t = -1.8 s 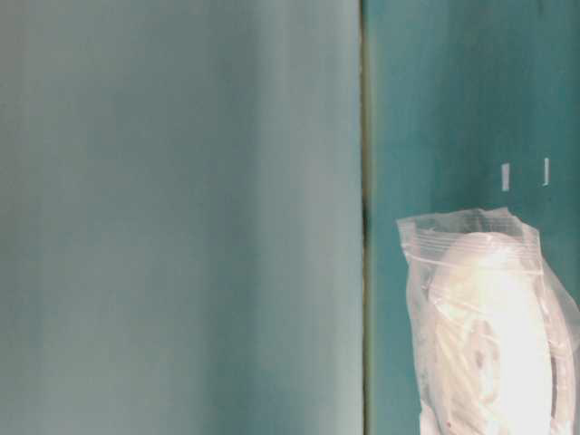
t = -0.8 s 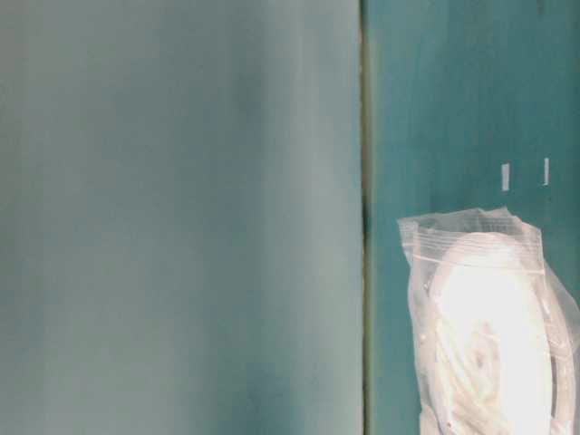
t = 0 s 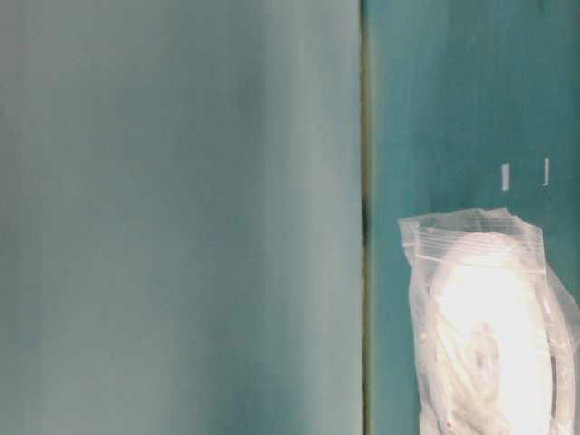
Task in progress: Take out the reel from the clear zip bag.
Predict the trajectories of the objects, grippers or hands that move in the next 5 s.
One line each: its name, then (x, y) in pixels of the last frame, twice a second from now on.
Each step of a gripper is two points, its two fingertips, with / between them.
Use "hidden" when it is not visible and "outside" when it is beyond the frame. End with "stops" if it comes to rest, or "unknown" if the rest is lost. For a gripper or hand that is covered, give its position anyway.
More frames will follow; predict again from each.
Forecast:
black robot gripper: outside outside outside (306, 45)/(338, 21) (385, 158)/(413, 118) (423, 204)/(447, 163) (434, 239)/(460, 198) (436, 253)/(467, 211) (449, 264)/(480, 223) (463, 261)/(485, 232) (474, 244)/(485, 231)

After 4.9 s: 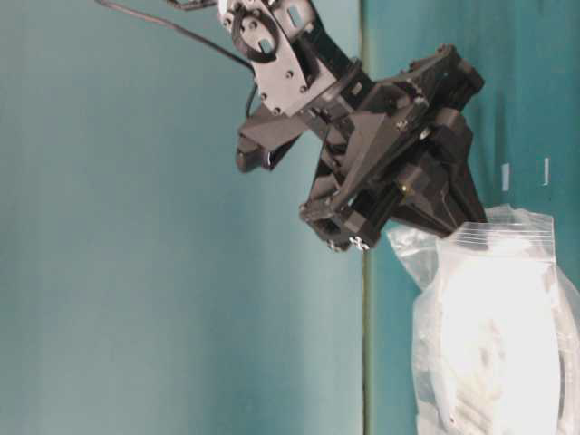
white plastic reel: (501, 353) (501, 343) (500, 300) (501, 212) (500, 149) (498, 100) (498, 62) (497, 56) (494, 61) stops
clear zip bag: (494, 331) (495, 328) (497, 326) (499, 322) stops
black robot gripper: (473, 245)/(485, 232) (477, 233)/(486, 222) (479, 189)/(486, 177) (479, 103)/(484, 90) (474, 43)/(479, 30) outside outside outside outside outside outside

